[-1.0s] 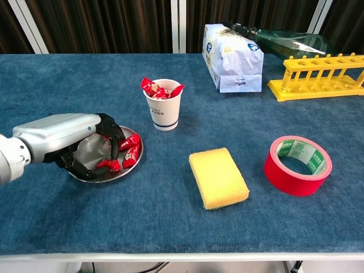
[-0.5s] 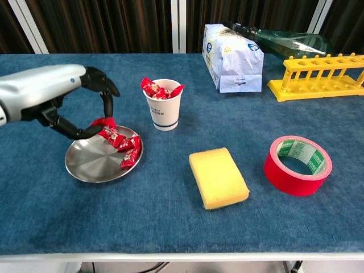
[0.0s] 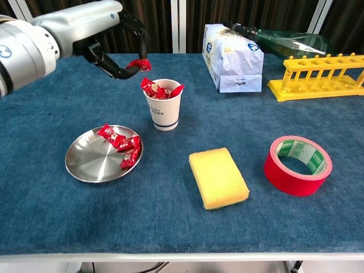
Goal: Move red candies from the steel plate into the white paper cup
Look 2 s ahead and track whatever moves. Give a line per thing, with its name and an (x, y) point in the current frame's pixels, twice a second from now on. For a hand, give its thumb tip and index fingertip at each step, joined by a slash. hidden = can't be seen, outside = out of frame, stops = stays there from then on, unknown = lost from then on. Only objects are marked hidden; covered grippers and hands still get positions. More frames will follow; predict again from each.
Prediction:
red wrapped candy: (139, 65) (153, 85) (155, 90) (158, 91) (159, 92)
robot hand: (137, 69)/(143, 57) (152, 89)/(157, 78) (154, 93)/(162, 81) (152, 89)/(162, 67) (95, 84)/(110, 44)

